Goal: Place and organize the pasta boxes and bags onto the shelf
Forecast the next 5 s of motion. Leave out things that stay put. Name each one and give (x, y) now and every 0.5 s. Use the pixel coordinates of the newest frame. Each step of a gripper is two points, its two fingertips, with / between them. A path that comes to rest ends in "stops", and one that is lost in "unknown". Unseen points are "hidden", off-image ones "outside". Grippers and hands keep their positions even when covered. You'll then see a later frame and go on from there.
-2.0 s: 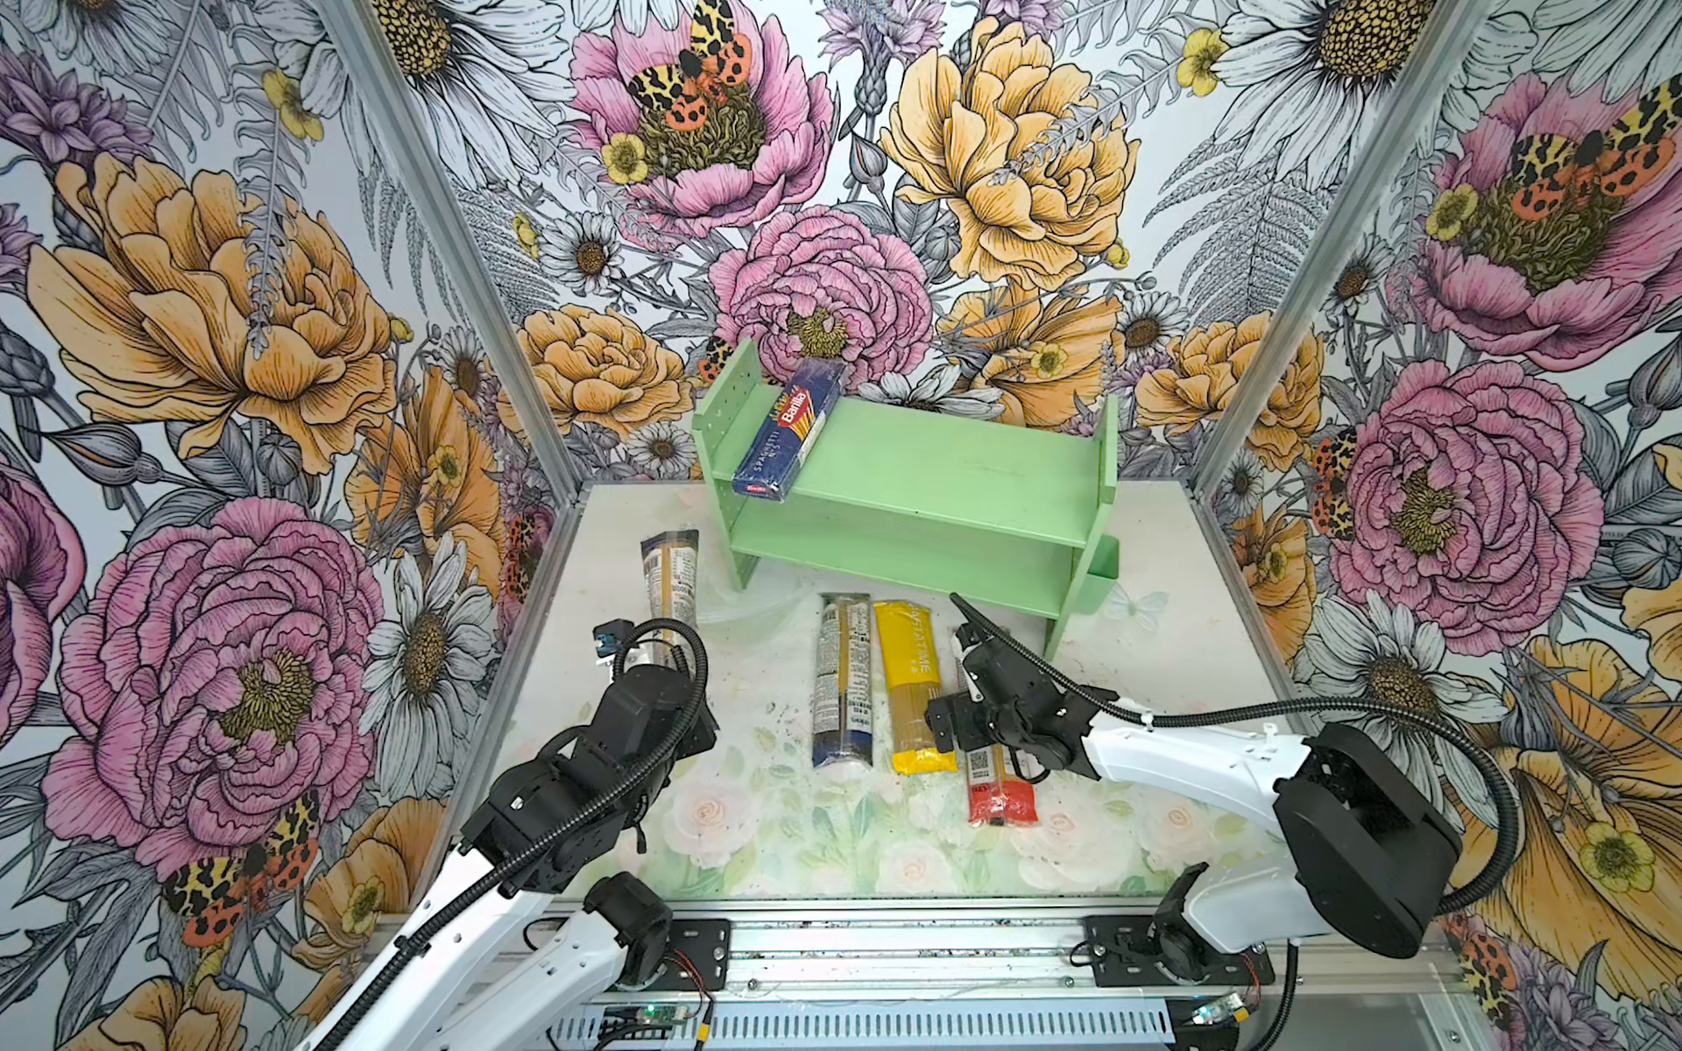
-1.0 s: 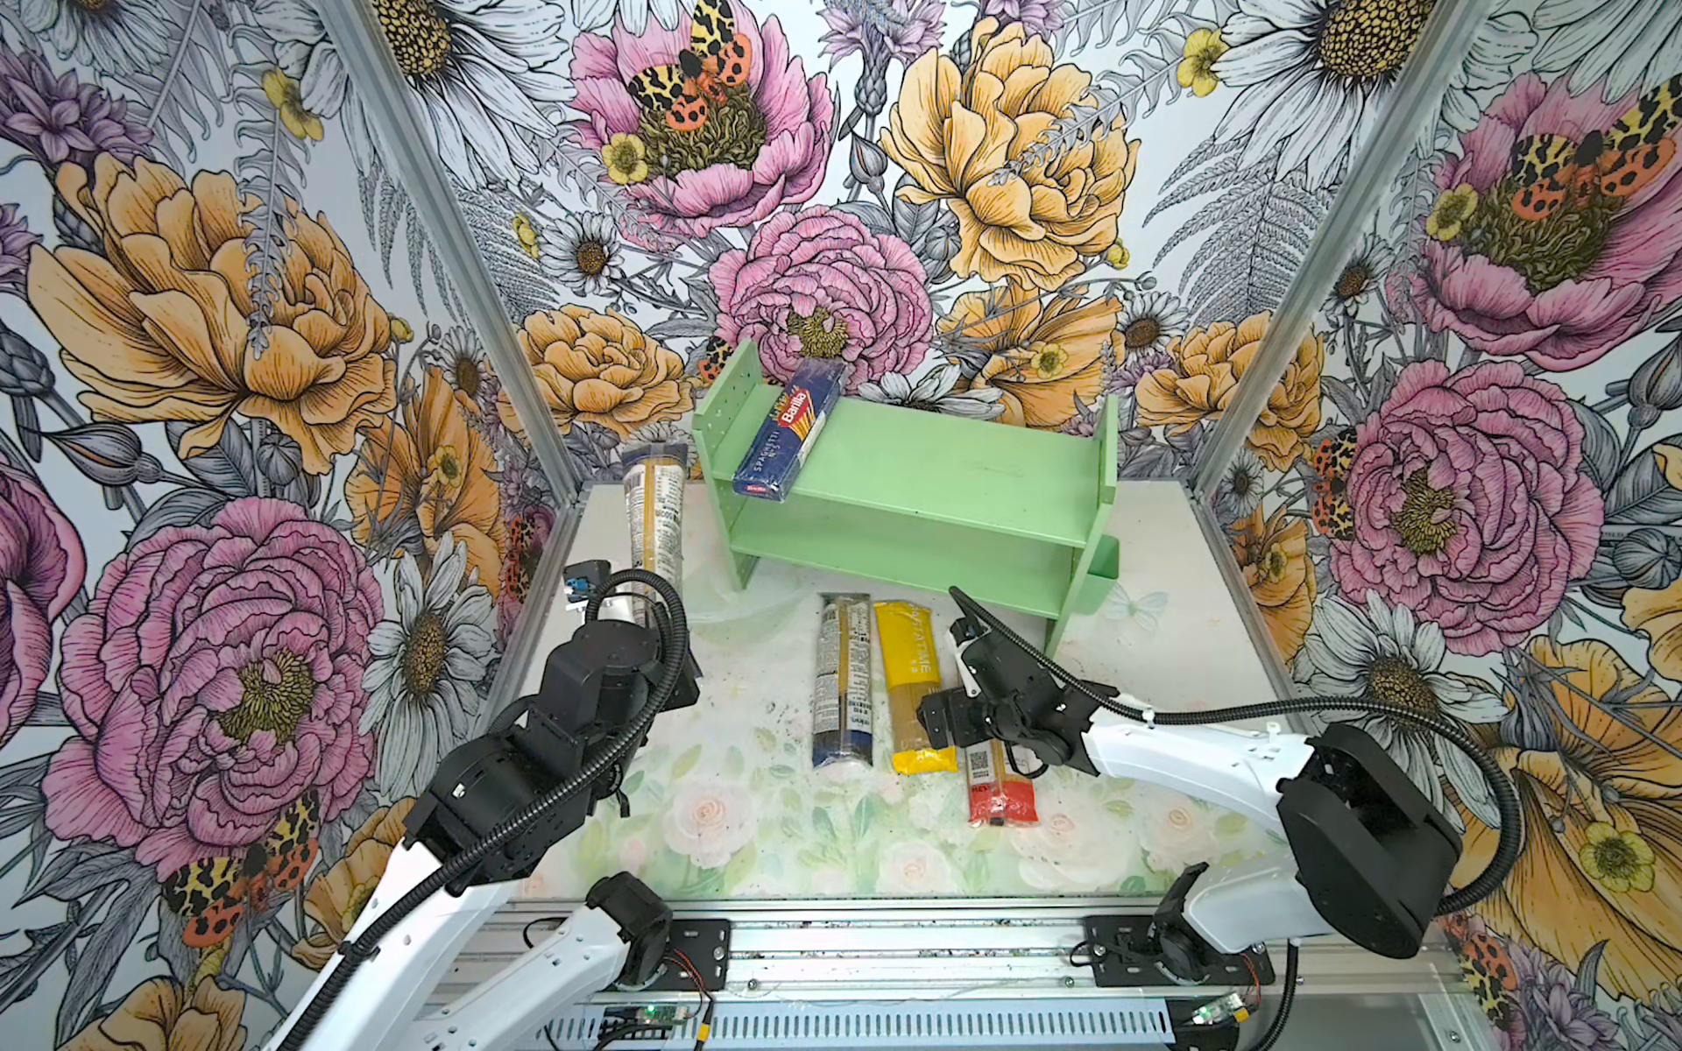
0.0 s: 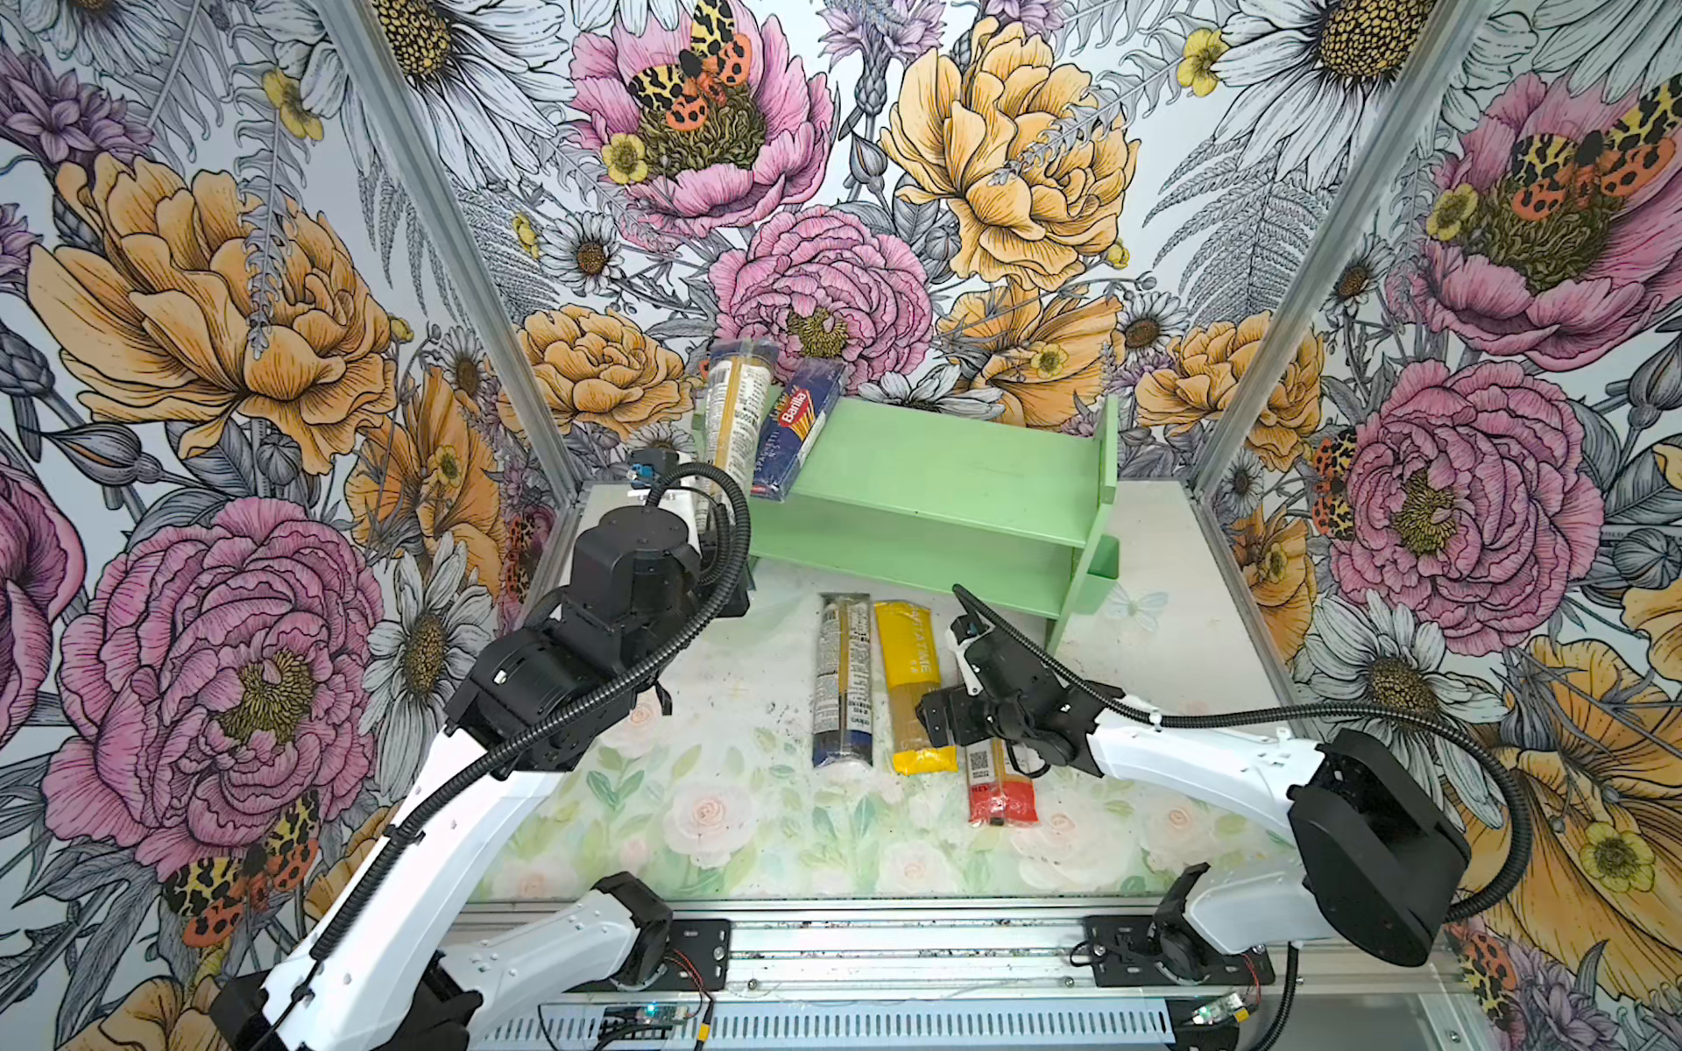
clear spaghetti bag with white label: (725, 460) (800, 420) (866, 376) (894, 352) (893, 375) (880, 396) (878, 427) (880, 438) stops
robot's left gripper: (711, 534)/(738, 532) (776, 485)/(803, 487) (840, 439)/(865, 442) (866, 411)/(891, 413) (869, 423)/(892, 425) (859, 439)/(881, 440) (861, 464)/(883, 466) (866, 474)/(888, 476) (860, 477)/(882, 478) stops

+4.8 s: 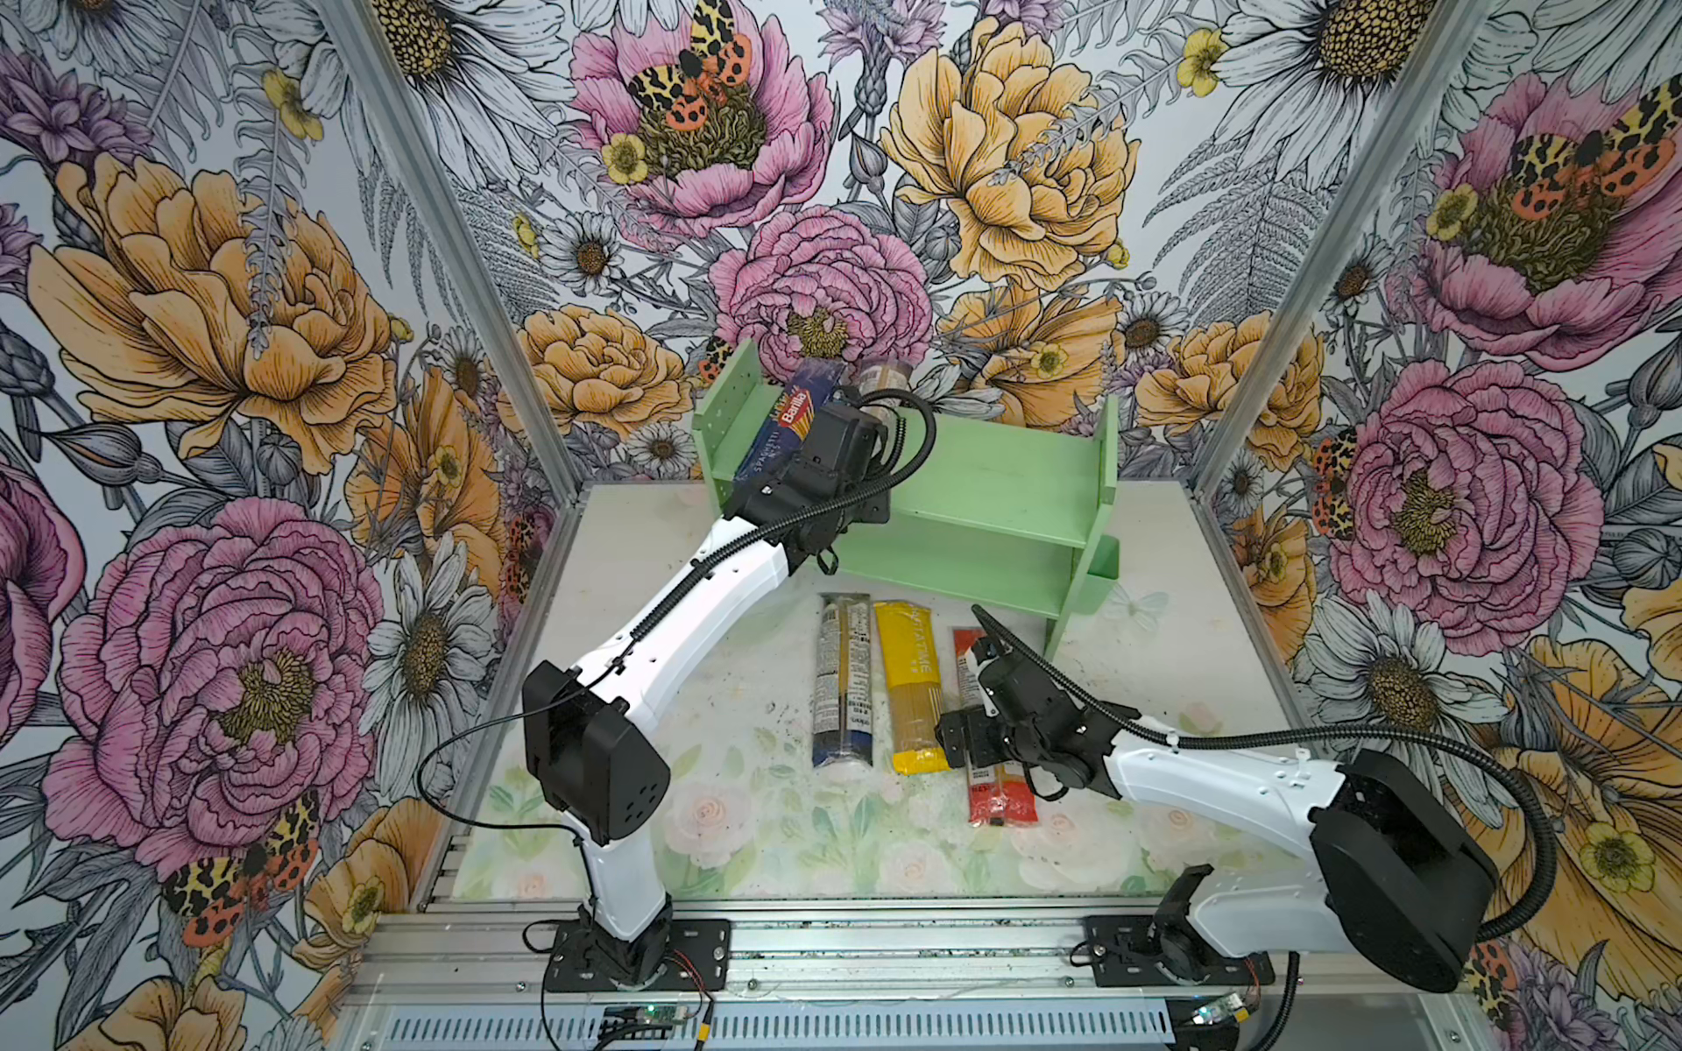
robot's left gripper: (852, 478)/(873, 478) (852, 478)/(873, 478) (851, 478)/(874, 478) (849, 473)/(878, 473) (846, 449)/(880, 449) (842, 448)/(883, 447) (829, 443)/(876, 442) (822, 448)/(876, 448) (821, 450)/(881, 449) (816, 455)/(882, 455) (810, 459)/(887, 460)

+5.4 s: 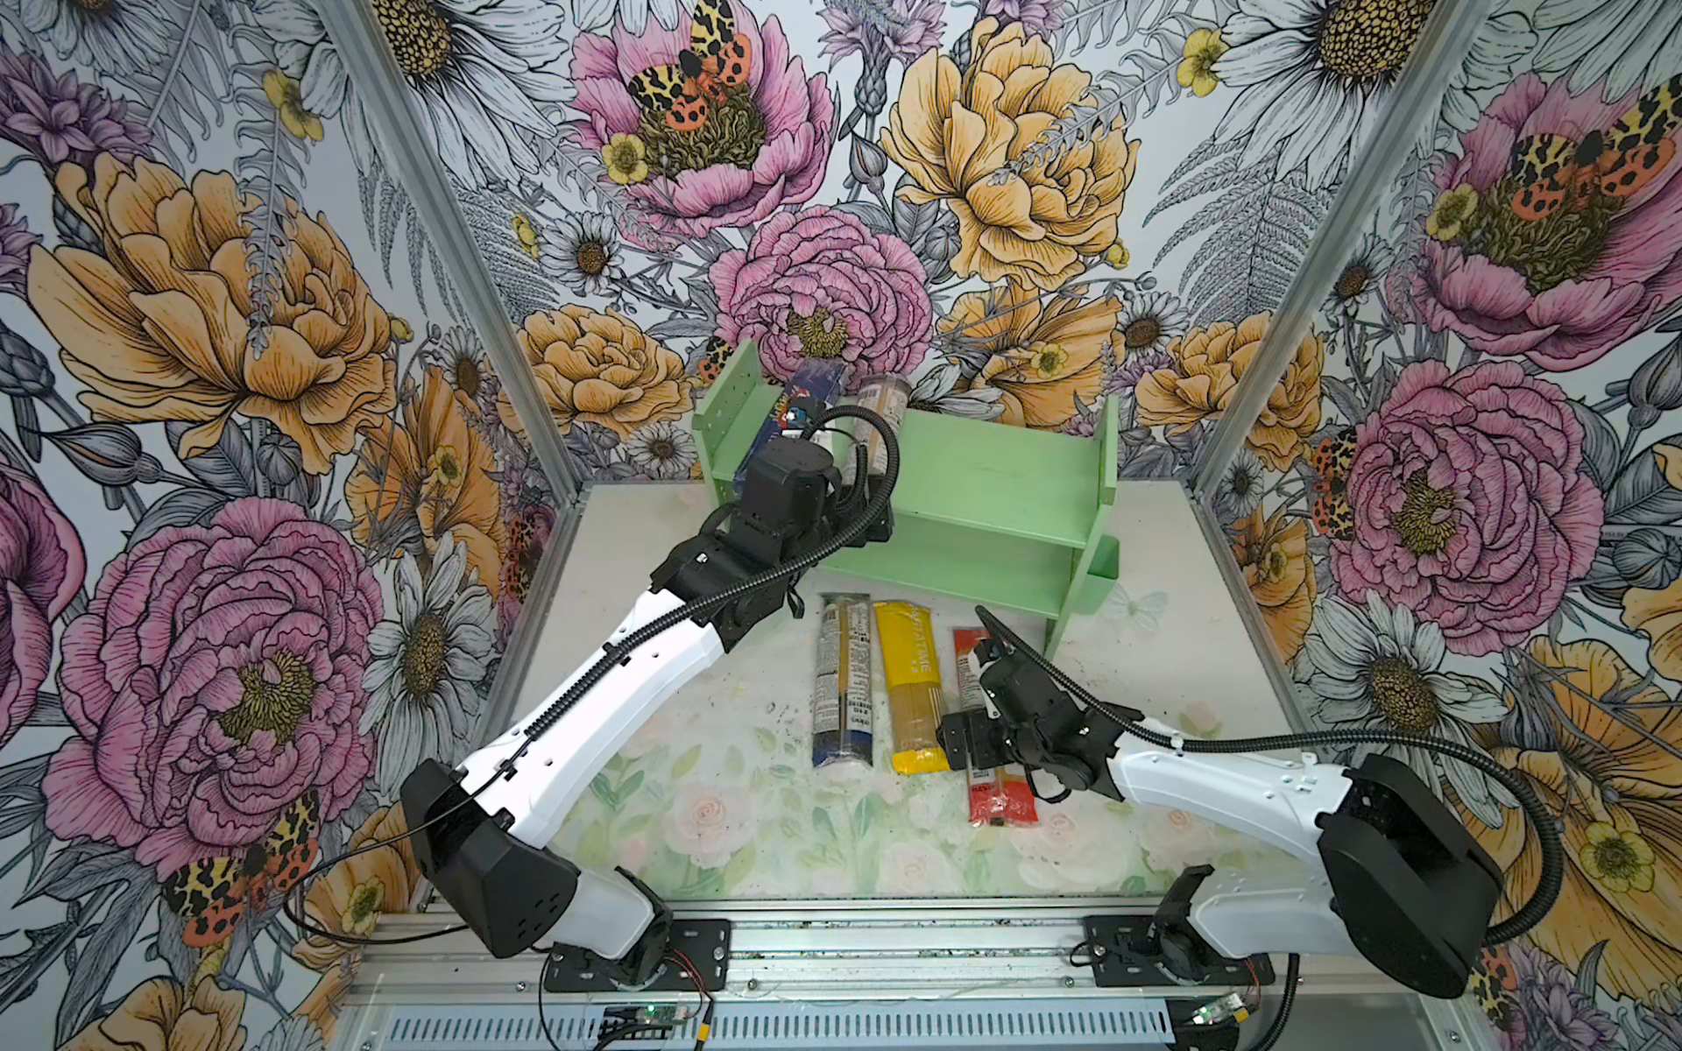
robot's left gripper: (809, 479)/(886, 482) (800, 522)/(875, 528) (791, 585)/(863, 589) (796, 628)/(865, 630) (797, 658)/(865, 660) (805, 679)/(873, 682) (810, 692)/(877, 696) (813, 707)/(880, 711) (813, 719)/(879, 725) stops

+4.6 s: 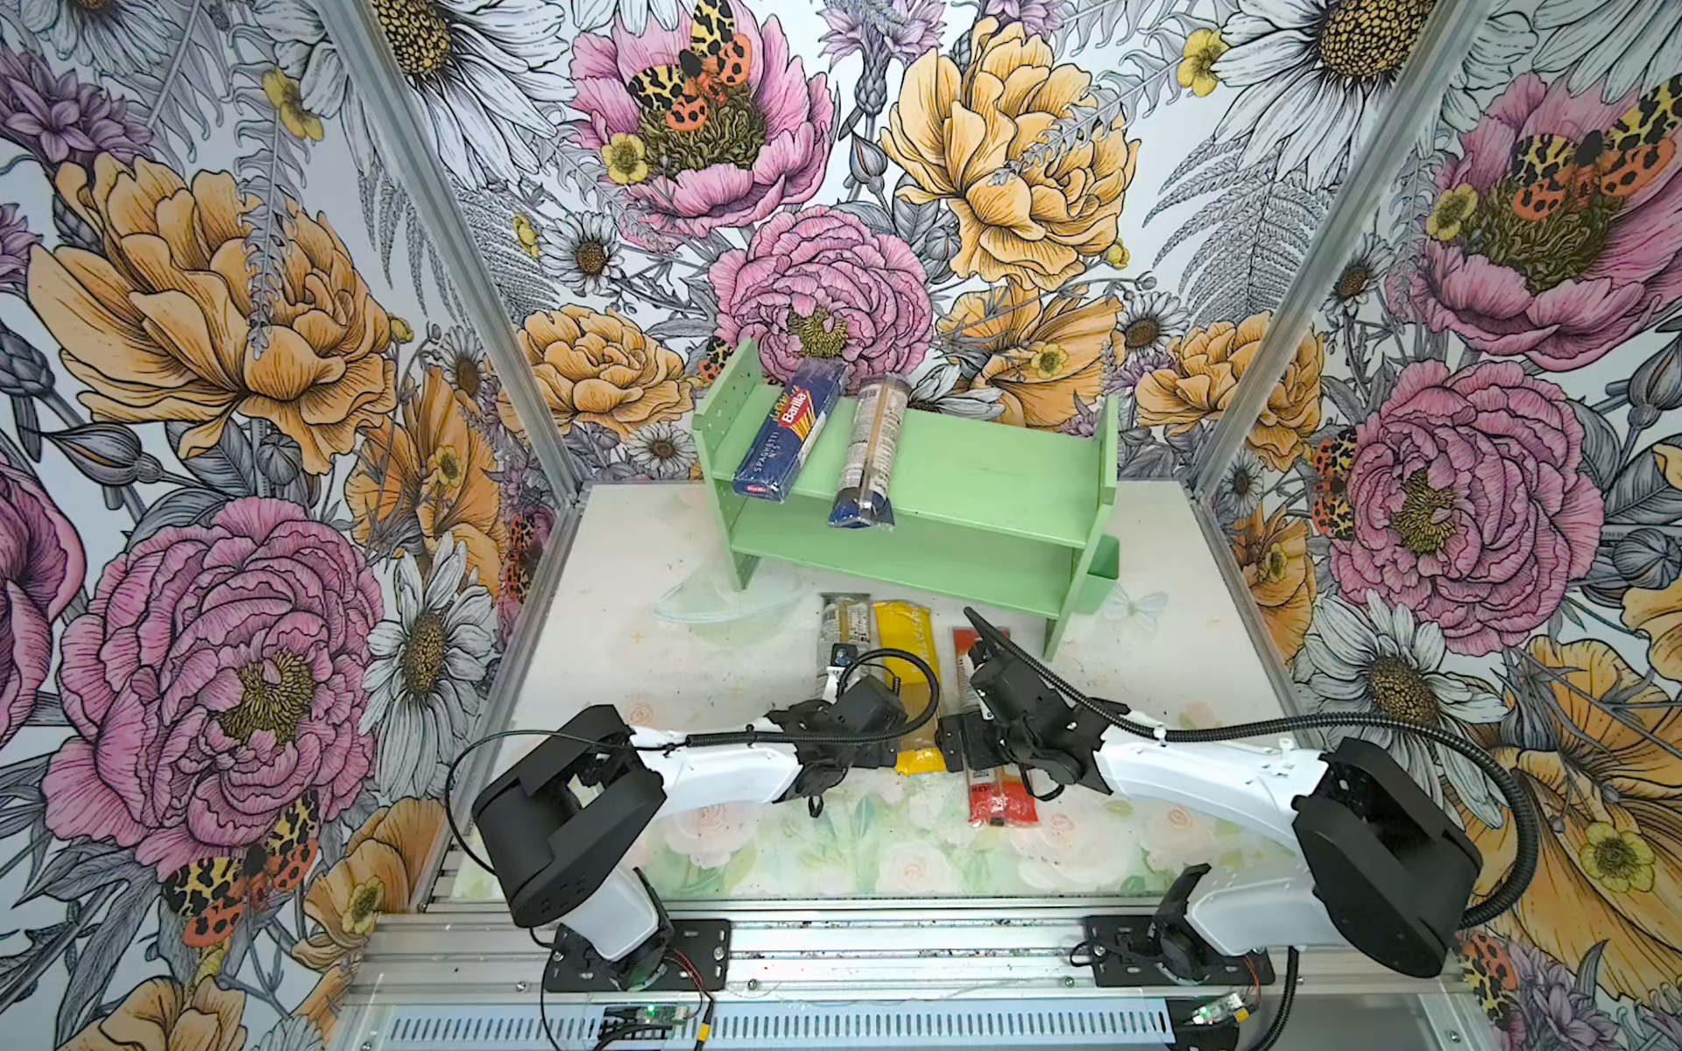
robot's left gripper: (820, 721)/(885, 727) (816, 722)/(882, 725) (812, 729)/(877, 730) (814, 725)/(879, 726) (815, 722)/(879, 724) (815, 722)/(879, 724) (819, 723)/(873, 724) (827, 722)/(860, 722) (828, 723)/(858, 724) (820, 737)/(849, 739) (809, 741)/(838, 743)

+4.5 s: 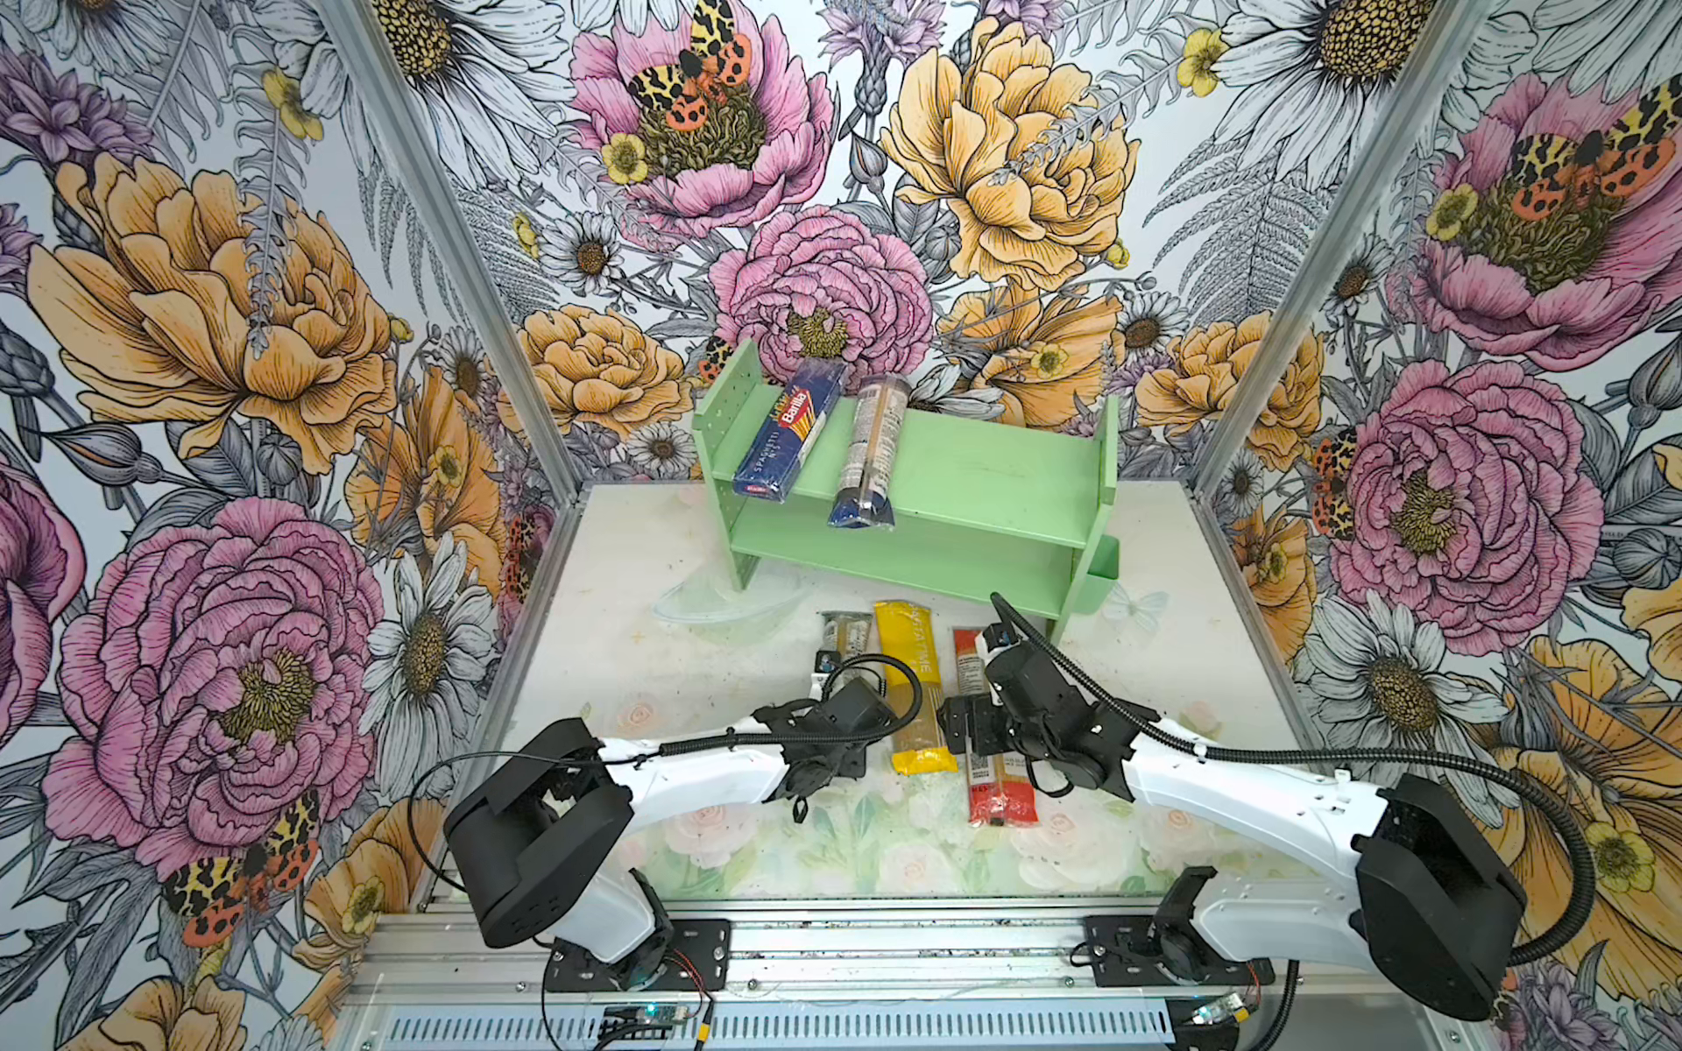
clear spaghetti bag with dark blue end: (841, 694) (833, 695) (826, 696) (820, 696) (821, 695) (837, 688) (850, 679) (864, 662) (881, 650) (896, 644) (909, 627)
robot's left gripper: (820, 737)/(849, 739) (809, 741)/(838, 743) (798, 740)/(826, 741) (794, 737)/(822, 738) (792, 737)/(820, 737) (808, 733)/(836, 732) (819, 722)/(846, 722) (827, 706)/(853, 705) (847, 693)/(874, 695) (857, 691)/(884, 695) (864, 681)/(891, 686)

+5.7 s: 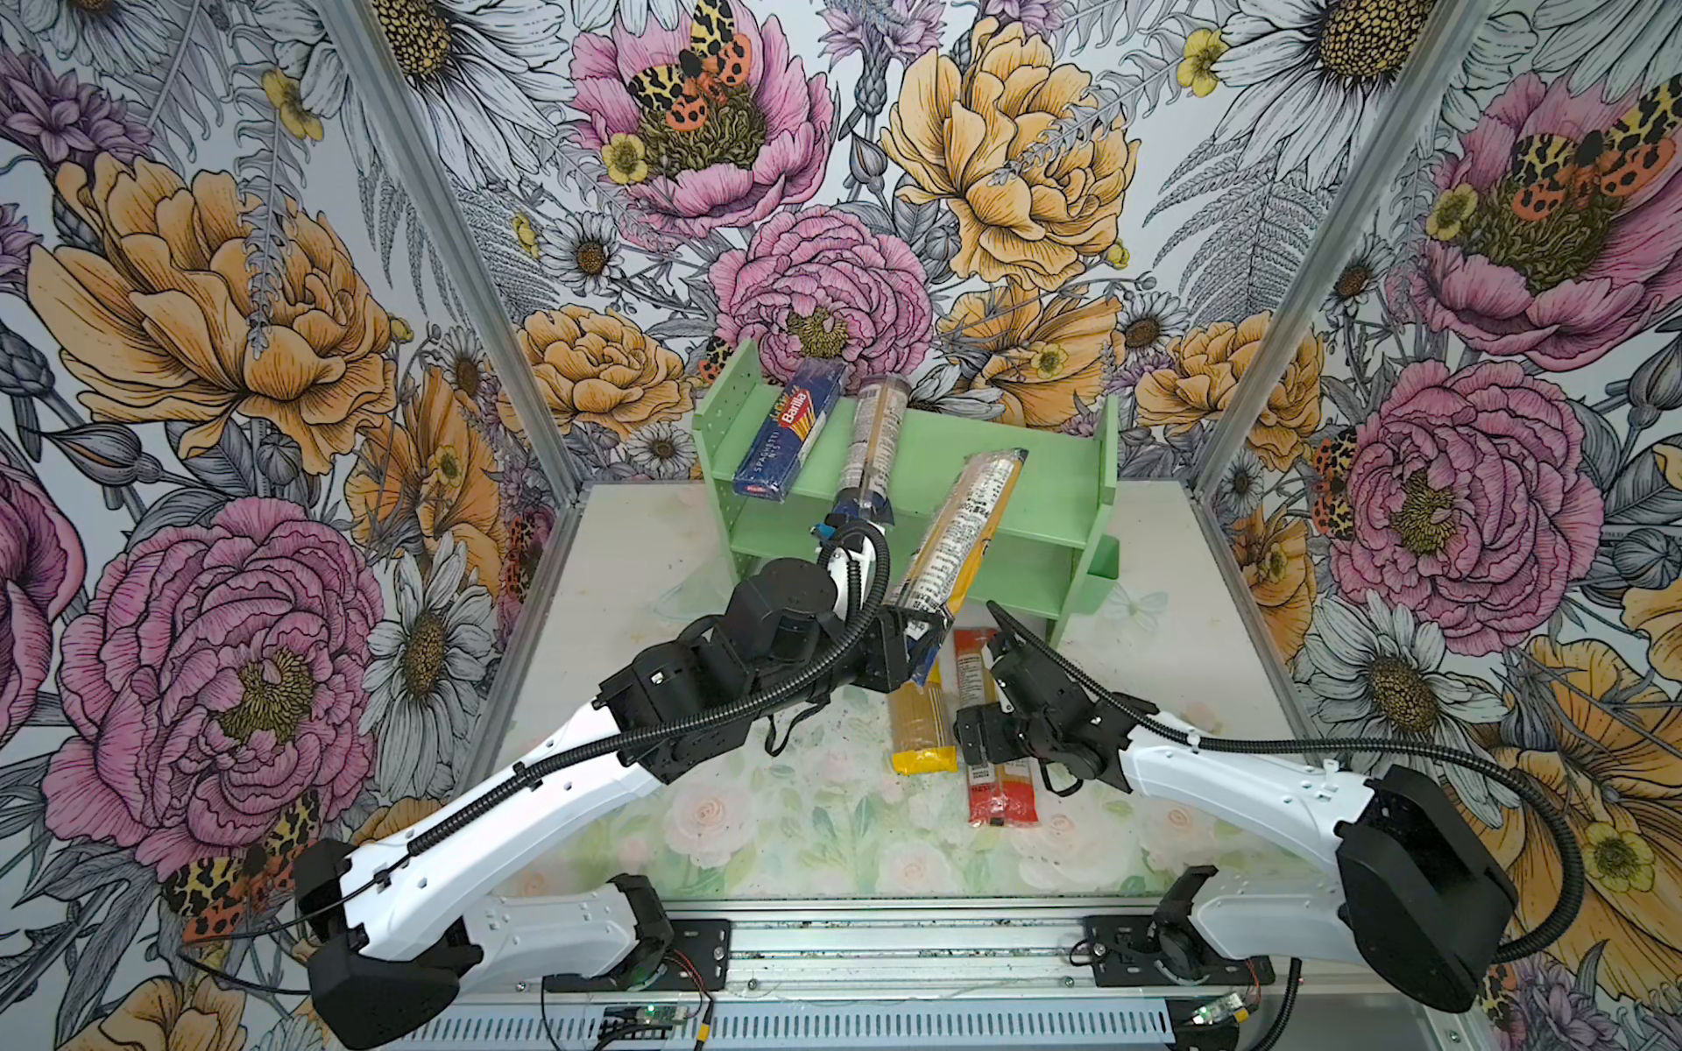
clear spaghetti bag with dark blue end: (949, 562) (971, 531) (986, 501) (993, 470) (994, 450) stops
robot's left gripper: (912, 618)/(939, 623) (939, 590)/(966, 593) (951, 563)/(979, 565) (963, 531)/(991, 531) (968, 495)/(995, 493) stops

